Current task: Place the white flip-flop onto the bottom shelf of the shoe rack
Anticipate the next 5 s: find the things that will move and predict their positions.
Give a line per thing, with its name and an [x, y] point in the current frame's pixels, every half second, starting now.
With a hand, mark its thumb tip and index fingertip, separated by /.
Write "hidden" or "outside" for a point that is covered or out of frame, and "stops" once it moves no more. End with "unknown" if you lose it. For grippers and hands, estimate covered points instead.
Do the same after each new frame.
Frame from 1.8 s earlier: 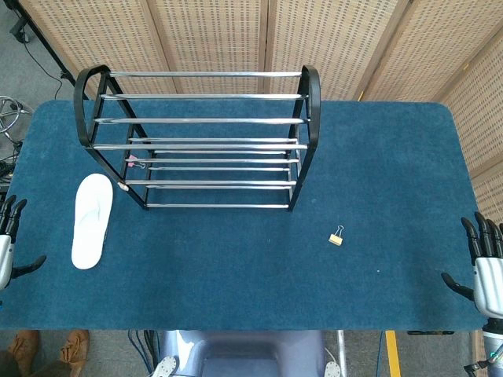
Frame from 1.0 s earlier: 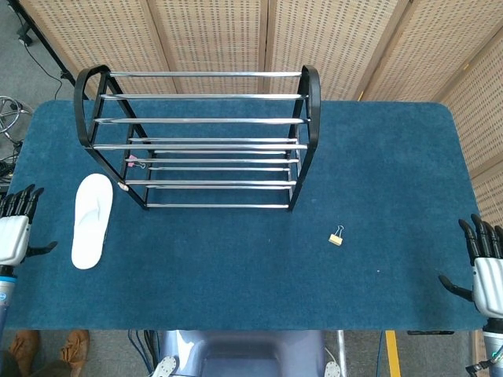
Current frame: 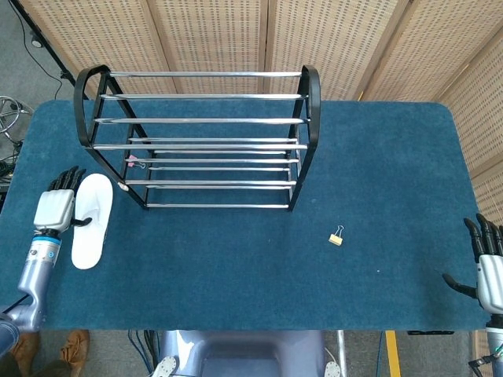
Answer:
white flip-flop: [92, 221] [92, 221] [93, 222] [94, 225] [101, 242] [130, 247] [162, 238] [176, 228] [181, 218] [183, 209] [183, 201]
left robot hand: [91, 219]/[85, 170] [93, 210]/[93, 191] [93, 212]/[95, 199] [92, 217]/[96, 206] [98, 236]/[105, 224] [127, 243]/[137, 232] [159, 235]/[170, 225] [174, 224]/[184, 214] [182, 211]/[189, 202] [185, 199]/[190, 190] [182, 189]/[187, 180]
right robot hand: [443, 274]/[464, 219] [442, 276]/[462, 220] [441, 277]/[462, 220] [441, 277]/[461, 221] [441, 277]/[462, 221] [443, 277]/[465, 220] [446, 276]/[470, 219] [447, 275]/[471, 220] [447, 275]/[471, 220] [448, 275]/[473, 220] [450, 275]/[475, 219]

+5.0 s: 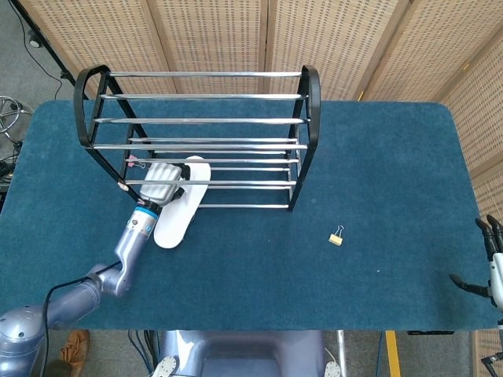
white flip-flop: [183, 201] [182, 196] [178, 190] [174, 186] [169, 188] stops
left robot hand: [182, 189]/[187, 180] [178, 183]/[182, 174] [174, 177]/[178, 168] [170, 173]/[172, 165] [169, 177]/[172, 168] [174, 182]/[177, 163] [180, 190]/[184, 155] [186, 205]/[192, 161] [198, 221]/[208, 182] [206, 244]/[224, 208] [194, 265]/[215, 233]

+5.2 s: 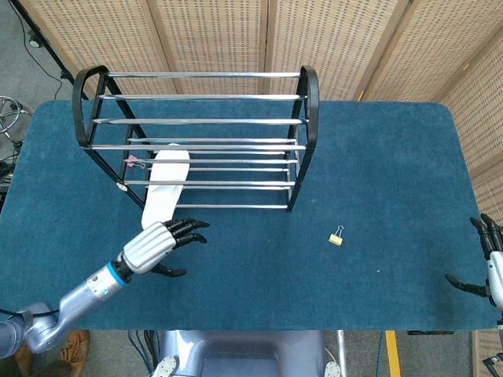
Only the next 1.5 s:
left robot hand: [186, 272]/[207, 242] [133, 279]/[143, 243] [83, 275]/[79, 224] [61, 276]/[49, 216]
right robot hand: [446, 275]/[470, 218] [441, 276]/[464, 218] [438, 277]/[459, 218] [437, 277]/[457, 218]

